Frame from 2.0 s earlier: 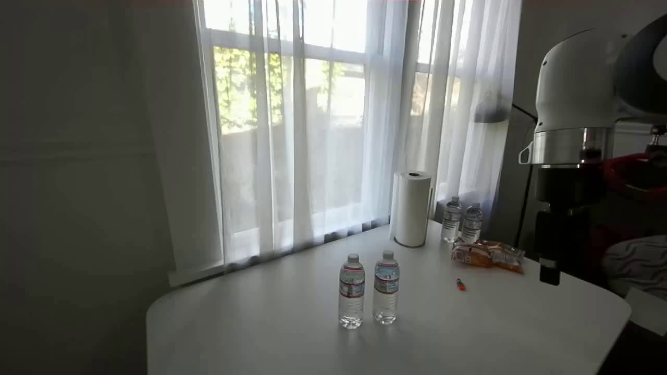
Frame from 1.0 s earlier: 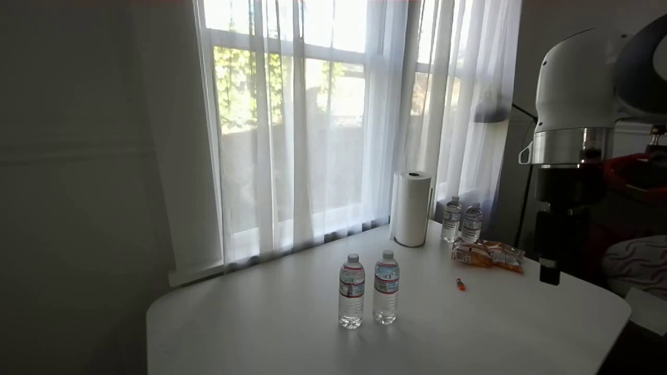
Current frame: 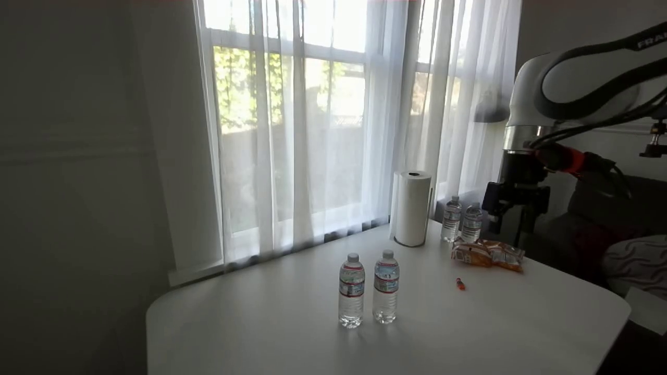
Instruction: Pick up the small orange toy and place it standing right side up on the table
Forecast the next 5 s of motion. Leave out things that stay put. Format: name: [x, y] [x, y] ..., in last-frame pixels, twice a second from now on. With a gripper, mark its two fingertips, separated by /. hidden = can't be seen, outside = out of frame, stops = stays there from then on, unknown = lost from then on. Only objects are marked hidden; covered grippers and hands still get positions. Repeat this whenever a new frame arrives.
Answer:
gripper: [527, 232]/[496, 233] [517, 238]/[486, 237] [513, 238]/[481, 237] [507, 240]/[476, 238] [496, 254]/[468, 250] [484, 259]/[457, 256] [482, 268]/[456, 265] [477, 276]/[451, 273] [468, 281]/[450, 278] stops

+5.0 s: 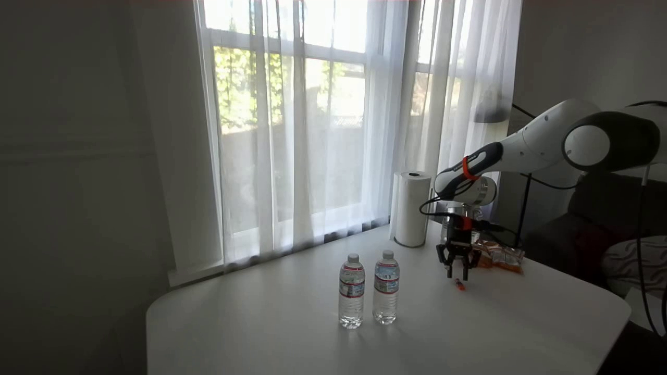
small orange toy figure: [461, 284] [461, 284] [458, 281] [445, 268] stops
gripper: [467, 281]/[452, 279] [462, 281]/[458, 280] [459, 279]/[456, 278] [446, 264]/[443, 263] [438, 262]/[435, 261] [437, 260]/[434, 259] [442, 262]/[439, 262] [445, 266]/[442, 265] [443, 261]/[440, 261] stops

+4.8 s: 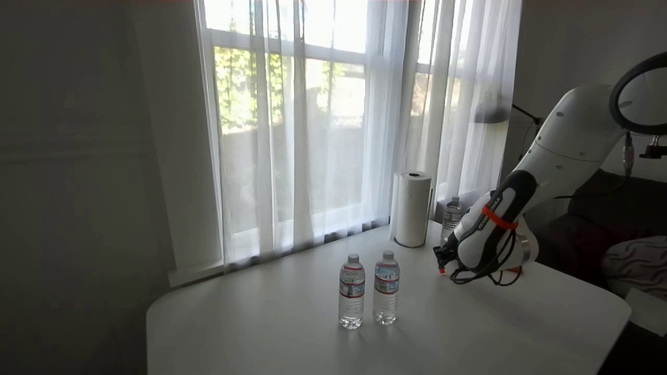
gripper: [442, 263]/[439, 263] [440, 264]/[437, 264] [436, 264]/[433, 264] [436, 264]/[433, 264] [436, 264]/[433, 264] [437, 264]/[434, 264] [437, 264]/[434, 264] [438, 265]/[434, 265] [446, 269]/[430, 270] [447, 262]/[424, 263] [443, 246]/[420, 246]

